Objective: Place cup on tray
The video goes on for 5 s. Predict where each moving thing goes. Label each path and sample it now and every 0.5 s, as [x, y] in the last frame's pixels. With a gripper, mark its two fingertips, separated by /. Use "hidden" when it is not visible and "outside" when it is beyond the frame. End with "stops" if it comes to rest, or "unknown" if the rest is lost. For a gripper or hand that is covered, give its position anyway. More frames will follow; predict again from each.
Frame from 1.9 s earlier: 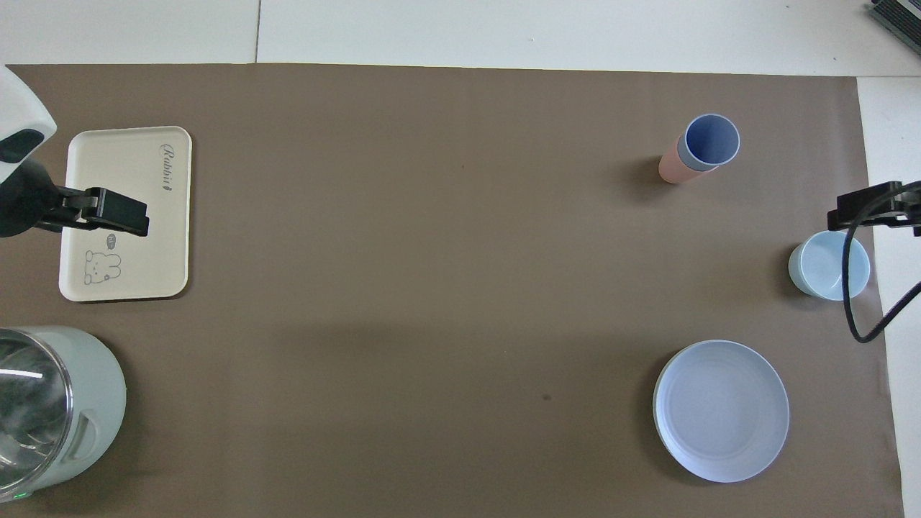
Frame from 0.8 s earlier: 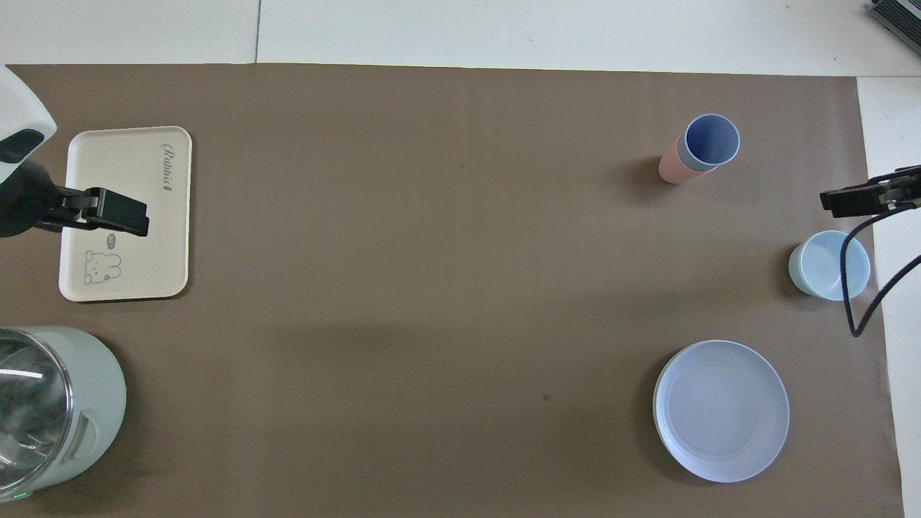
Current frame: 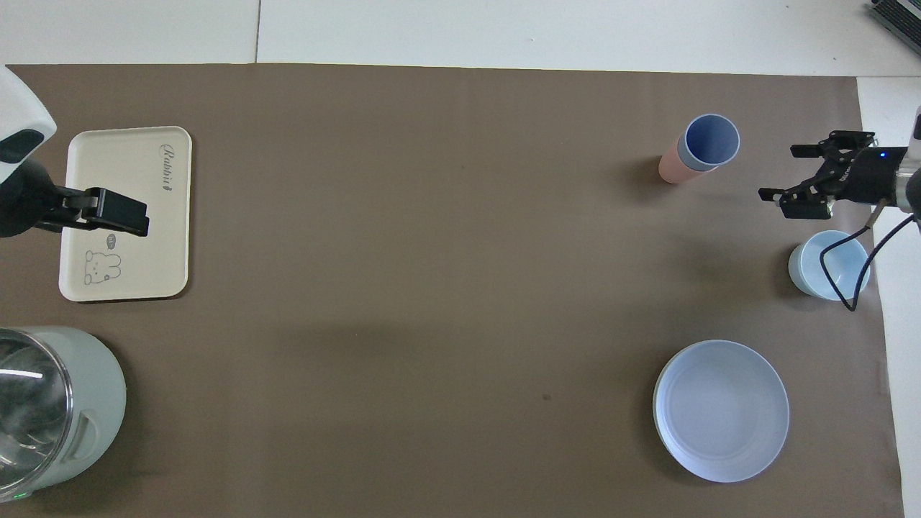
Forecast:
blue ribbed cup: [702, 147] [702, 146] [702, 144] [699, 143] [697, 142] [690, 136] [682, 128] [610, 149] [523, 193] [512, 192] [513, 192]
pink cup: [689, 157] [689, 157] [689, 156] [686, 154] [683, 154] [680, 148] [678, 139] [617, 160] [539, 204] [530, 202] [531, 203]
robot's left gripper: [139, 226]/[59, 223] [139, 226]/[59, 223] [139, 226]/[59, 223] [139, 226]/[59, 223] [141, 227]/[61, 224] [146, 236]/[67, 233] [200, 242]/[133, 247] [295, 199]/[247, 229] [414, 164]/[383, 202] [470, 185]/[441, 214] [499, 204]/[478, 223]
robot's right gripper: [794, 151]/[764, 192] [742, 153]/[718, 189] [719, 139]/[696, 175] [703, 132]/[679, 168] [692, 137]/[671, 169] [692, 126]/[670, 158] [714, 111]/[687, 155] [635, 144]/[607, 193] [558, 187]/[531, 239] [555, 180]/[527, 231] [555, 180]/[528, 231]

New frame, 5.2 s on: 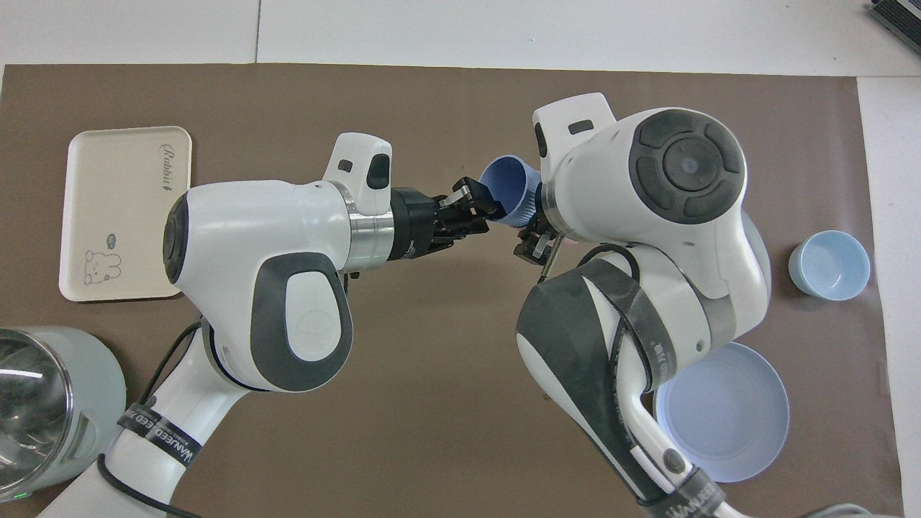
blue ribbed cup: [514, 193] [512, 194] [510, 186] [405, 159] [237, 146] [131, 171] [91, 206] [102, 219] stops
pink cup: [531, 203] [530, 206] [531, 202] [535, 194] [596, 138] [678, 119] [704, 142] [700, 156] [696, 161] [696, 165] [692, 169]
robot's left gripper: [501, 207]/[485, 221] [495, 208]/[491, 213] [488, 199]/[484, 203] [372, 166]/[369, 169] [199, 147]/[195, 148] [83, 176]/[79, 176] [61, 207]/[57, 207] [71, 221]/[67, 221] [78, 223]/[74, 224] [80, 205]/[36, 217] [48, 230]/outside
robot's right gripper: [555, 181]/[528, 232] [554, 184]/[527, 235] [555, 180]/[528, 231] [558, 173]/[529, 224] [612, 115]/[575, 157] [698, 103]/[665, 138] [716, 127]/[684, 156] [708, 146]/[679, 174] [707, 146]/[678, 173] [701, 160]/[671, 187] [719, 137]/[680, 170]

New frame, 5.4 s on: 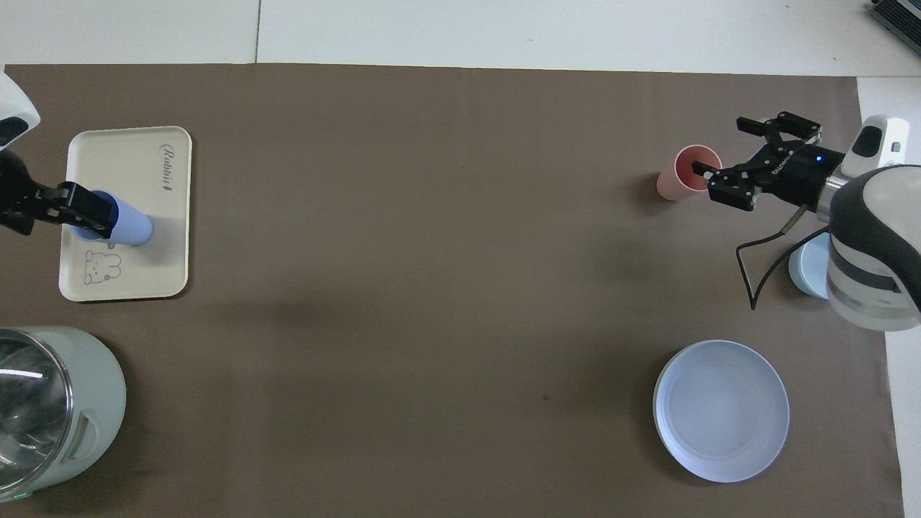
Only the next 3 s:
robot's left gripper: [103, 231]/[27, 228] [85, 256]/outside [109, 262]/[28, 260] [112, 217]/[31, 218] [119, 219]/[37, 219] [125, 225]/[45, 225] [133, 227]/[54, 226]
robot's right gripper: [736, 124]/[694, 165] [812, 143]/[760, 188] [855, 211]/[779, 218] outside/[856, 254] [915, 265]/[833, 261] [914, 276]/[832, 272] [910, 275]/[828, 272]

